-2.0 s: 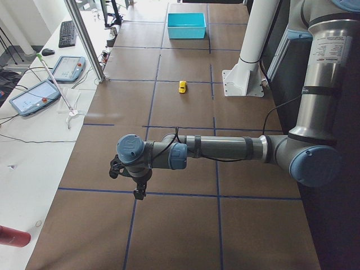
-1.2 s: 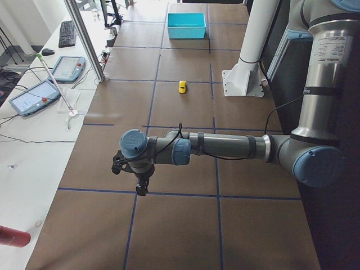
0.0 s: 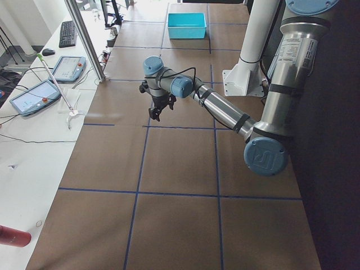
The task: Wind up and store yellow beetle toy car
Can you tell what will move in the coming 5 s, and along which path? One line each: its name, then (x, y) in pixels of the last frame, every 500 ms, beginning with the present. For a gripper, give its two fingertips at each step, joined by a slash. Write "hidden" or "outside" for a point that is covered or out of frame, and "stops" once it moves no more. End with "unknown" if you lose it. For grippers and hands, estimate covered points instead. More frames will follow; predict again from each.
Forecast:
robot's left gripper: (158, 123)/(170, 112) (169, 92)/(183, 84) (182, 76)/(195, 70) (190, 67)/(203, 63) (182, 70)/(195, 69) (176, 75)/(188, 75) (175, 75)/(188, 77) (177, 79)/(190, 80) (178, 81)/(190, 82) stops

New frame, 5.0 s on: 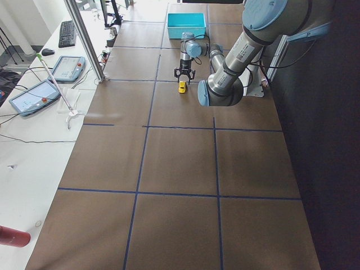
yellow toy car: (182, 87) (182, 86) (182, 86) (178, 79) (177, 77) (178, 77) (179, 77) (179, 78) (179, 80) (179, 82) (180, 83)
robot's left gripper: (178, 83)/(189, 84) (179, 84)/(188, 86) (180, 83)/(186, 83) (176, 76)/(183, 77) (172, 74)/(179, 75) (174, 73)/(181, 74) (176, 74)/(183, 75) (176, 75)/(183, 75) (176, 77)/(183, 77) (176, 79)/(183, 79) (177, 82)/(183, 82)

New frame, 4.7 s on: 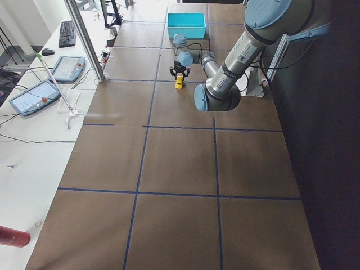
yellow toy car: (179, 82) (180, 83) (180, 84) (180, 86) (181, 82) hidden (185, 51) stops
robot's left gripper: (176, 80)/(183, 80) (177, 82)/(184, 83) (177, 84)/(184, 84) (177, 84)/(184, 85) (174, 82)/(186, 83) (173, 82)/(186, 83) (171, 81)/(183, 82) (161, 80)/(174, 81) (145, 81)/(159, 81) (131, 91)/(146, 89) (117, 105)/(133, 102)

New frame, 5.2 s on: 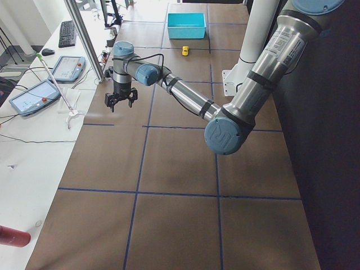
robot's left gripper: (114, 111)/(130, 107) (122, 135)/(134, 124) (127, 163)/(136, 148) (134, 190)/(139, 170) (145, 202)/(147, 181) (144, 201)/(146, 180) (143, 199)/(145, 178) stops
robot's right gripper: (176, 0)/outside (176, 1)/outside (175, 6)/(171, 1) (176, 15)/(169, 11) (183, 29)/(173, 26) (190, 38)/(179, 37) (190, 45)/(179, 44) (191, 48)/(180, 48) stops

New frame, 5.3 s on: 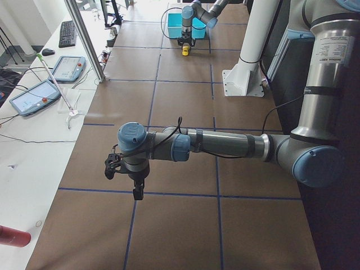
yellow toy car: (185, 51) (186, 40) (187, 28) (188, 20) (187, 21) (186, 23) (186, 25) (187, 27) stops
robot's right gripper: (189, 51)/(183, 51) (188, 48)/(183, 47) (189, 29)/(184, 29) (189, 19)/(184, 19) (187, 22)/(182, 22) (188, 24)/(183, 24) (189, 28)/(184, 28) (188, 29)/(183, 29) (192, 27)/(182, 28) (191, 19)/(182, 19) (191, 4)/(183, 2)

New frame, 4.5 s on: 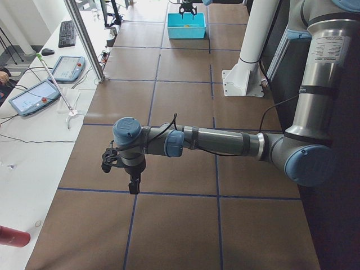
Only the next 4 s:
robot's right gripper: (191, 19)/(182, 19) (191, 4)/(183, 2) outside outside outside outside (186, 1)/outside stops

